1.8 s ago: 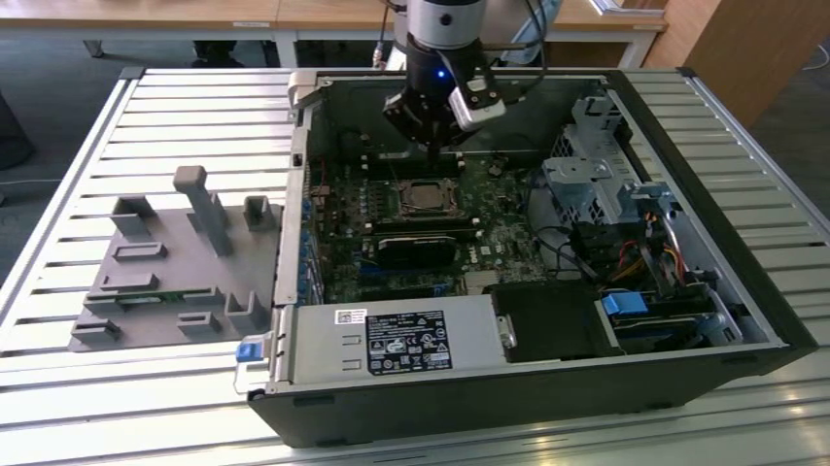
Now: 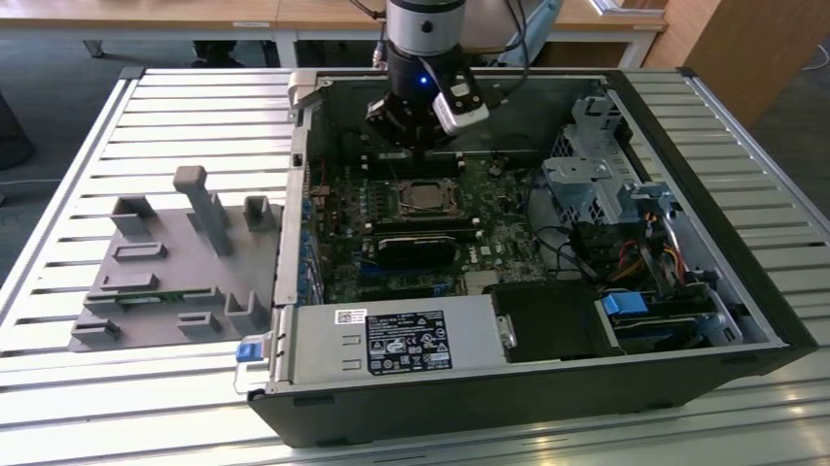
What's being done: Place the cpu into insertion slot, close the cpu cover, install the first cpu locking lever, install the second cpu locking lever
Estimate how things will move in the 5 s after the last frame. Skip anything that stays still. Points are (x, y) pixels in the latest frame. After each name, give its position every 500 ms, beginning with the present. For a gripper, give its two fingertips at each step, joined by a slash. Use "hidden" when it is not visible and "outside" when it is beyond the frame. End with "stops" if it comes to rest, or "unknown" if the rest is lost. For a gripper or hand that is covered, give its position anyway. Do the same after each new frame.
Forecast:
gripper: (416, 177)/(415, 177) (415, 177)/(415, 177) (408, 178)/(408, 178) (399, 179)/(399, 179) (392, 179)/(392, 179) (387, 179)/(386, 179) (383, 179)/(383, 179) (380, 177)/(380, 177) (377, 174)/(376, 174) stops

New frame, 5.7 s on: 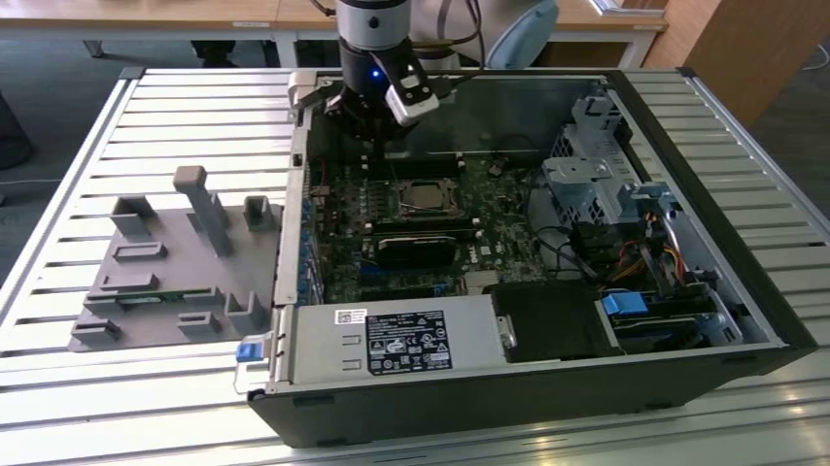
metal cpu locking lever: (393, 170) (395, 168) (397, 167) (404, 168) (411, 169) stops
gripper: (378, 168)/(378, 168) (383, 168)/(383, 168) (388, 168)/(388, 168) (395, 168)/(395, 168) (403, 168)/(402, 168) (411, 168)/(410, 168) (411, 165)/(410, 165) (412, 166)/(411, 166) (414, 168)/(413, 168) stops

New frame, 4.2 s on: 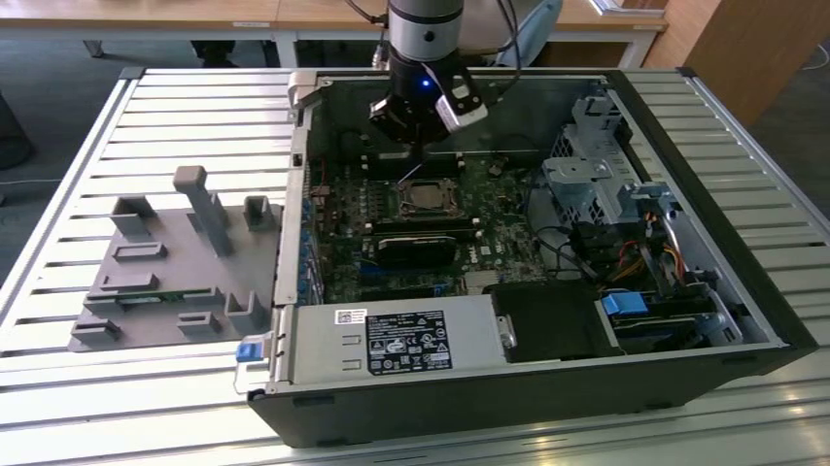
gripper: (415, 168)/(414, 168) (417, 169)/(416, 169) (418, 169)/(418, 169) (421, 169)/(420, 170) (423, 170)/(423, 170) (426, 171)/(425, 171) (427, 171)/(427, 171) (428, 173)/(428, 173) stops

